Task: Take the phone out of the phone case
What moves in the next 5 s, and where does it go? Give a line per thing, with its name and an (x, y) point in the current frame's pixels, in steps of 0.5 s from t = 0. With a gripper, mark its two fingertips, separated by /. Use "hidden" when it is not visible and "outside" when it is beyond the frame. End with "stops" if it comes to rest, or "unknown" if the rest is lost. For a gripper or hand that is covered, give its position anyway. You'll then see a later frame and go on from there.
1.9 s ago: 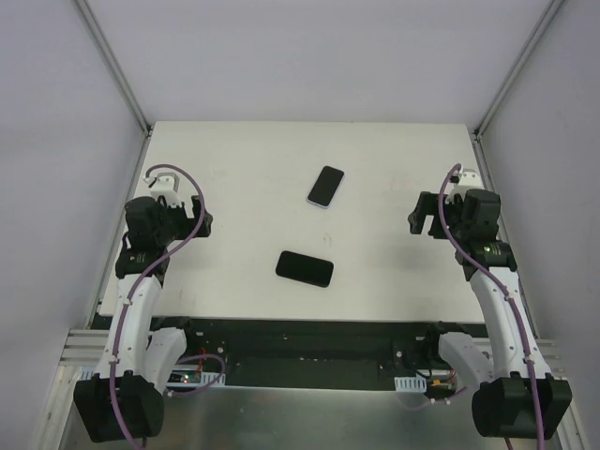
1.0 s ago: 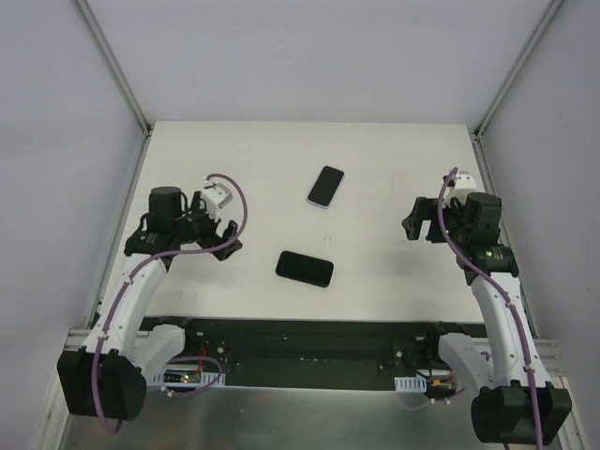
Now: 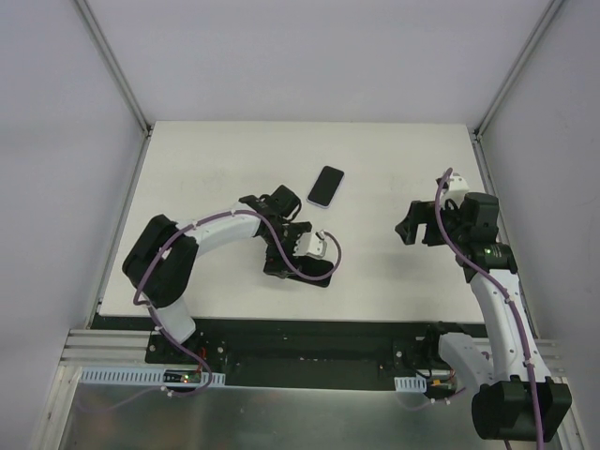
phone in black case: (305, 268) (305, 268) (306, 267) (307, 263) (308, 260) (310, 255) (314, 244) (317, 235) (320, 231) (328, 226) (345, 233)
left gripper: (286, 278)/(296, 249) (288, 278)/(296, 251) (290, 275)/(296, 253) (292, 273)/(297, 251) (294, 271)/(297, 249) (297, 267)/(297, 245) (306, 258)/(301, 235) (312, 249)/(303, 228) (315, 247)/(304, 225) (318, 247)/(307, 223) (323, 246)/(320, 218)
right gripper: (406, 244)/(396, 229) (406, 246)/(395, 230) (405, 246)/(393, 231) (401, 246)/(387, 233) (397, 245)/(382, 235) (391, 244)/(374, 237) (370, 237)/(355, 231) (349, 238)/(340, 229) (342, 230)/(337, 223) (347, 224)/(344, 217) (354, 231)/(357, 224)

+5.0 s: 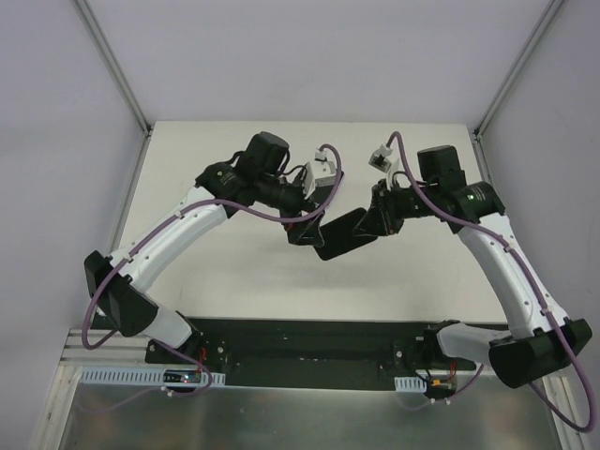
phone in black case: (346, 233) (344, 227) (340, 226) (333, 226) (329, 230) (324, 233) (324, 232) (326, 233) (328, 234) (326, 227) (326, 226)
left gripper: (323, 246)/(322, 217) (328, 244)/(324, 233) (324, 244)/(320, 235) (317, 243)/(314, 234) (314, 248)/(311, 238) (315, 248)/(310, 239) (314, 246)/(310, 238) (313, 249)/(310, 240) (314, 253)/(311, 243) (312, 249)/(310, 239) (313, 247)/(310, 238)
right gripper: (354, 232)/(358, 225) (353, 224)/(357, 219) (350, 220)/(354, 215) (347, 215)/(351, 210) (345, 217)/(349, 212) (346, 216)/(347, 210) (351, 214)/(353, 208) (351, 220)/(354, 214) (350, 228)/(353, 222) (348, 225)/(351, 220) (338, 208)/(342, 203)

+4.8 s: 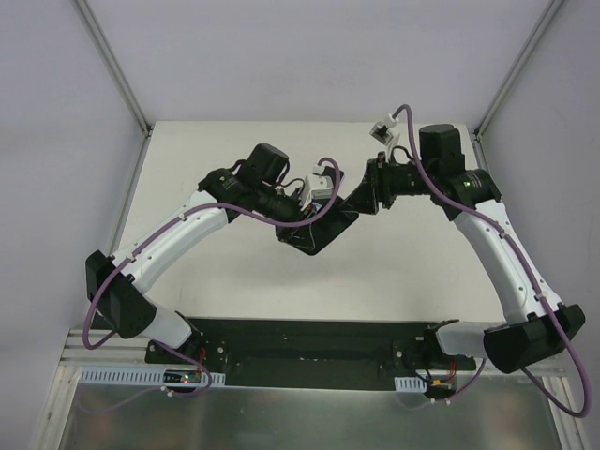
phone in black case: (326, 226) (326, 225) (325, 224) (323, 223) (326, 226) (330, 229) (325, 229) (320, 229) (314, 229) (309, 230) (308, 235)
left gripper: (313, 247)/(310, 238) (313, 246)/(310, 237) (312, 245)/(309, 236) (310, 243)/(308, 234) (312, 242)/(309, 233) (316, 242)/(312, 233) (311, 244)/(307, 235) (305, 245)/(301, 237) (300, 247)/(296, 239) (294, 249)/(290, 241) (294, 255)/(291, 246)
right gripper: (339, 208)/(344, 203) (334, 209)/(338, 203) (331, 209)/(334, 203) (331, 207)/(334, 202) (336, 204)/(339, 198) (343, 200)/(345, 193) (342, 208)/(344, 202) (340, 217)/(342, 211) (339, 226)/(341, 220) (338, 235)/(340, 229) (333, 241)/(336, 235)

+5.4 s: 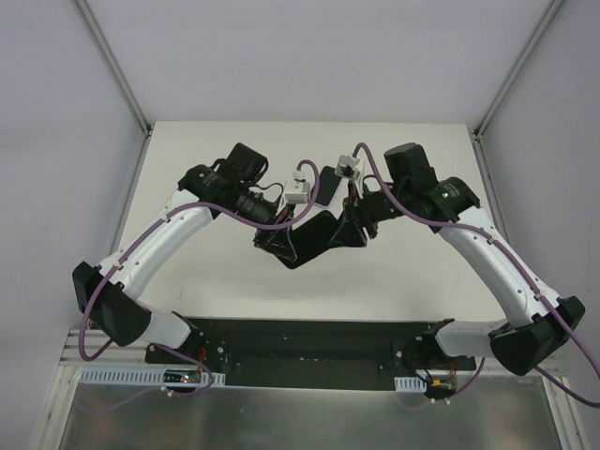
phone in black case: (308, 240) (311, 240) (313, 240) (317, 238) (320, 237) (320, 239) (319, 240) (318, 241) stops
left gripper: (295, 260)/(292, 251) (297, 259)/(293, 251) (299, 259)/(295, 250) (306, 258)/(301, 249) stops
right gripper: (330, 246)/(333, 239) (333, 248)/(335, 242) (336, 250)/(337, 244) (340, 250)/(342, 243) (344, 249)/(346, 242) (342, 249)/(344, 242) (341, 249)/(343, 242) (340, 249)/(341, 241) stops

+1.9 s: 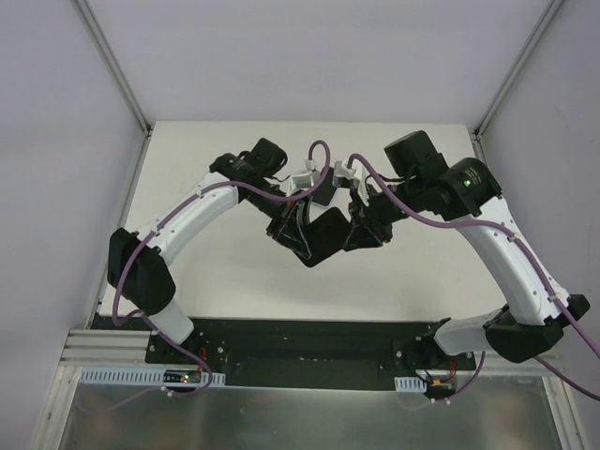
phone in black case: (321, 237) (320, 238) (319, 239) (319, 241) (318, 242) (317, 243) (317, 244) (316, 245) stops
right gripper: (344, 249)/(346, 242) (343, 249)/(345, 242) (342, 249)/(343, 242) (340, 249)/(342, 242) (339, 249)/(340, 241) (338, 248)/(339, 241) (336, 248)/(338, 241) (335, 248)/(336, 241) stops

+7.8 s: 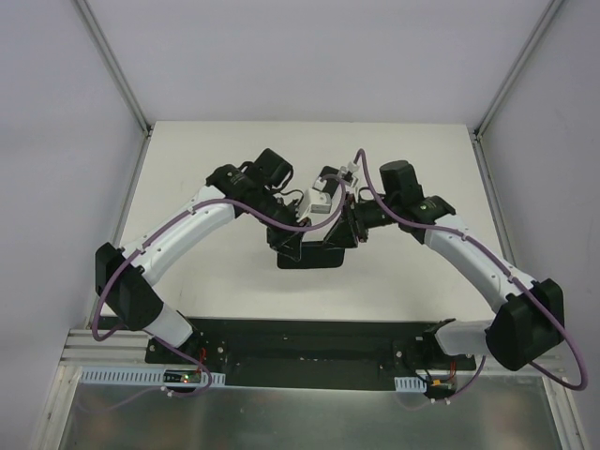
phone in black case: (310, 255) (310, 245) (314, 236) (321, 228) (323, 226) (321, 228) (317, 227) (313, 225) (316, 219) (321, 212) (319, 220)
left gripper: (299, 261)/(296, 252) (299, 252)/(296, 244) (303, 244)/(300, 236) (311, 235)/(307, 228) (313, 233)/(309, 226) (312, 236)/(308, 229) (308, 234)/(304, 228) (303, 231)/(299, 225) (305, 226)/(302, 220) (310, 219)/(307, 214) (311, 238)/(306, 230)
right gripper: (324, 247)/(324, 240) (337, 227)/(339, 222) (342, 214)/(345, 209) (342, 204)/(346, 200) (342, 201)/(345, 197) (341, 205)/(344, 200) (344, 205)/(347, 200) (349, 205)/(351, 200) (344, 211)/(347, 206) (336, 220)/(340, 215) (336, 224)/(340, 218)

